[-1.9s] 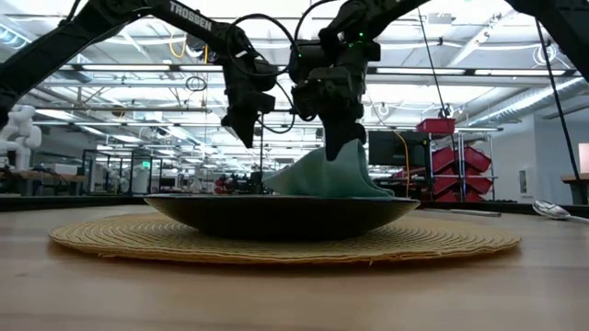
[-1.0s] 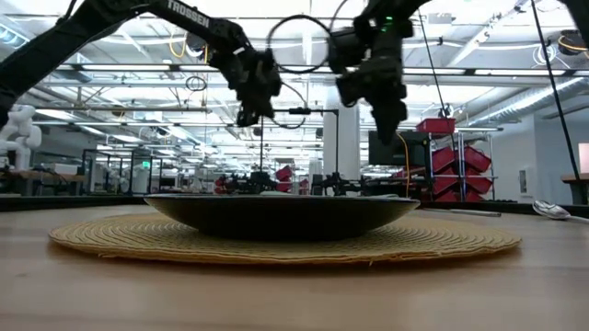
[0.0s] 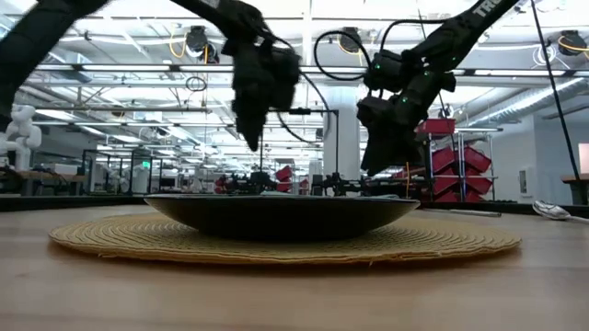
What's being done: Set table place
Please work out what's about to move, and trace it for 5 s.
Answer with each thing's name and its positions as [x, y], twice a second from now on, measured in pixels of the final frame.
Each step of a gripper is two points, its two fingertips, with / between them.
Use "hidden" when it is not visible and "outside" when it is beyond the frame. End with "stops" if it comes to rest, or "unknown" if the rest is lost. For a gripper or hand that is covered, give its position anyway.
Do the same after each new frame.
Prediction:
green cloth napkin: [327, 196] [327, 196] [327, 196] [327, 196] [327, 196] [327, 196] [327, 196] [327, 196] [327, 196] [322, 193] [315, 188]
robot's left gripper: [253, 151]/[253, 151] [254, 181]/[254, 181] [271, 188]/[271, 188] [280, 133]/[280, 133] [216, 104]/[216, 104] [228, 160]/[226, 163] [268, 173]/[254, 187] [277, 190]/[263, 207] [284, 194]/[275, 207] [282, 198]/[278, 204] [276, 184]/[276, 184]
robot's right gripper: [363, 171]/[368, 176] [353, 163]/[358, 170] [349, 160]/[354, 168] [352, 162]/[357, 169] [354, 164]/[359, 171] [355, 165]/[359, 171] [355, 164]/[359, 171] [354, 164]/[358, 170] [354, 164]/[358, 171] [354, 164]/[359, 171] [343, 155]/[346, 162]

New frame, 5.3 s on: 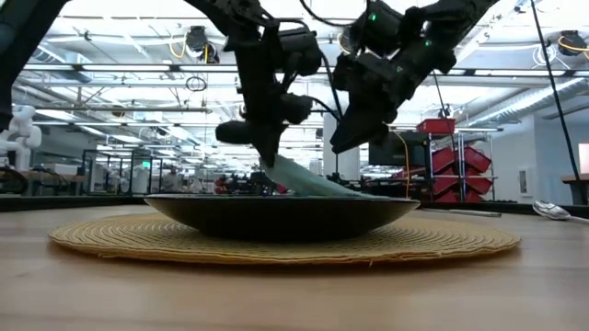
green cloth napkin: [311, 186] [305, 186] [297, 186] [291, 186] [291, 185] [290, 185] [289, 184] [300, 175] [322, 150] [326, 139] [326, 155]
black plate: [282, 215] [282, 215] [282, 215] [282, 215] [279, 215] [274, 215] [268, 215] stops
robot's left gripper: [272, 164]/[272, 164] [264, 170]/[264, 170] [261, 167]/[261, 167] [259, 167]/[259, 167] [260, 165]/[260, 165] [251, 165]/[251, 165] [251, 156]/[251, 156] [248, 152]/[248, 152] [257, 142]/[257, 142] [272, 49]/[272, 49] [233, 143]/[233, 143]
robot's right gripper: [332, 145]/[334, 152] [324, 159]/[327, 159] [317, 173]/[322, 172] [297, 168]/[303, 168] [252, 166]/[267, 175] [250, 202]/[273, 195] [276, 212]/[283, 209] [295, 140]/[295, 140] [353, 105]/[353, 105] [355, 66]/[355, 66] [367, 123]/[367, 123]

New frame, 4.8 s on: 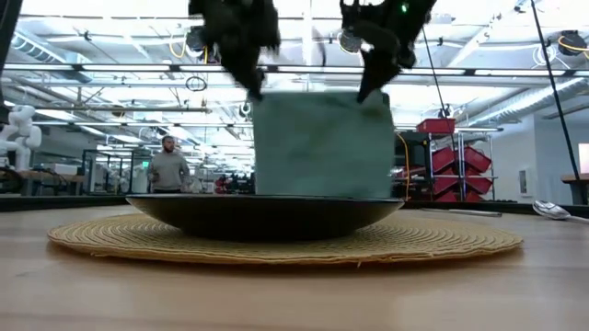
green cloth napkin: [323, 147] [331, 166] [339, 170] [344, 173] stops
robot's left gripper: [259, 102]/[259, 102] [238, 138]/[238, 138] [265, 128]/[263, 125] [292, 132]/[292, 130] [311, 136]/[319, 134] [325, 128]/[333, 130] [327, 129]/[334, 140] [331, 123]/[337, 136] [326, 157]/[330, 176] [324, 152]/[331, 170] [330, 164]/[330, 166]
robot's right gripper: [362, 104]/[362, 104] [366, 125]/[366, 125] [374, 134]/[374, 134] [374, 140]/[374, 140] [373, 142]/[373, 142] [371, 143]/[371, 143] [370, 143]/[370, 143] [367, 142]/[367, 142] [360, 131]/[360, 131] stops

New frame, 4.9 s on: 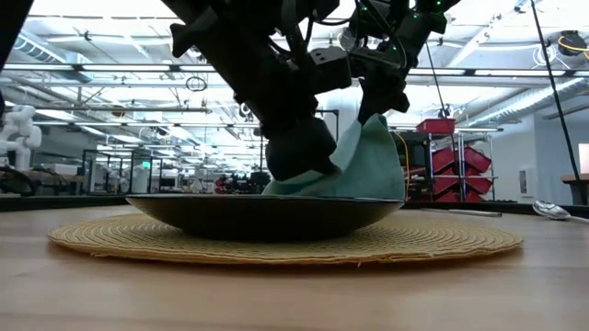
green cloth napkin: [348, 171] [344, 169] [333, 165] [316, 178] [316, 178] [316, 178] [316, 179] [320, 182] [328, 184] stops
robot's left gripper: [329, 160]/[332, 169] [298, 151]/[298, 151] [280, 127]/[280, 127] [280, 130]/[280, 130] [282, 132]/[282, 132] [277, 135]/[277, 135] [275, 136]/[275, 136] [275, 141]/[275, 141] [287, 145]/[290, 152] [303, 120]/[309, 127] [323, 150]/[320, 167]
robot's right gripper: [359, 128]/[359, 128] [358, 127]/[358, 127] [368, 132]/[368, 132] [381, 134]/[384, 138] [373, 159]/[369, 158] [365, 186]/[360, 182] [361, 196]/[355, 195] [369, 198]/[369, 198] [388, 200]/[388, 200] stops

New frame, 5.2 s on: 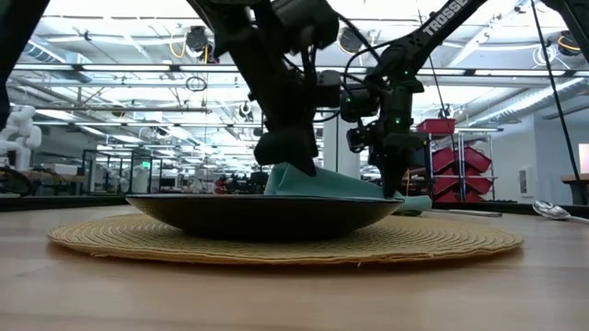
green cloth napkin: [331, 188] [333, 189] [334, 190] [334, 190] [334, 187] [331, 175] [318, 142] [302, 124] [279, 161] [270, 176] [276, 178]
robot's left gripper: [317, 155]/[315, 172] [311, 172]/[308, 189] [307, 174]/[305, 188] [308, 174]/[307, 183] [308, 175]/[307, 177] [306, 138]/[306, 138] [280, 57]/[280, 57] [266, 49]/[266, 49] [245, 127]/[245, 127] [248, 145]/[248, 145] [247, 160]/[247, 160]
robot's right gripper: [388, 200]/[388, 200] [388, 200]/[388, 200] [388, 200]/[388, 200] [388, 200]/[388, 200] [388, 200]/[388, 200] [385, 172]/[385, 172] [368, 95]/[368, 95] [362, 55]/[362, 55] [335, 138]/[335, 138] [327, 163]/[327, 163] [332, 164]/[332, 164]

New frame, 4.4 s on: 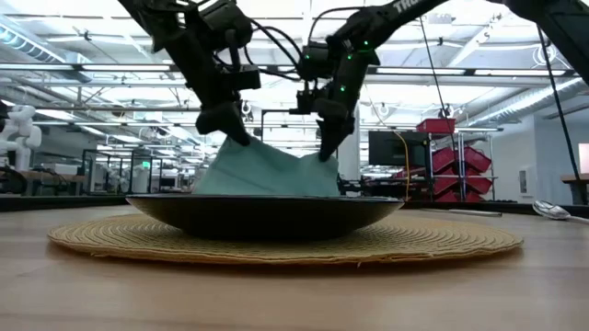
green cloth napkin: [269, 176] [275, 177] [282, 179] [280, 178] [279, 179] [278, 179] hidden hidden hidden hidden hidden
robot's left gripper: [248, 143]/[248, 143] [247, 158]/[247, 158] [248, 159]/[248, 159] [254, 153]/[254, 153] [252, 152]/[252, 152] [254, 153]/[254, 153] [249, 148]/[250, 151] [228, 170]/[226, 171] [211, 168]/[203, 169] [237, 181]/[232, 184] [246, 198]/[241, 202]
robot's right gripper: [323, 162]/[323, 162] [331, 164]/[331, 164] [333, 164]/[333, 164] [332, 164]/[332, 164] [330, 164]/[330, 164] [326, 163]/[327, 163] [323, 162]/[327, 161] [357, 166]/[358, 167] [363, 165]/[363, 167] stops

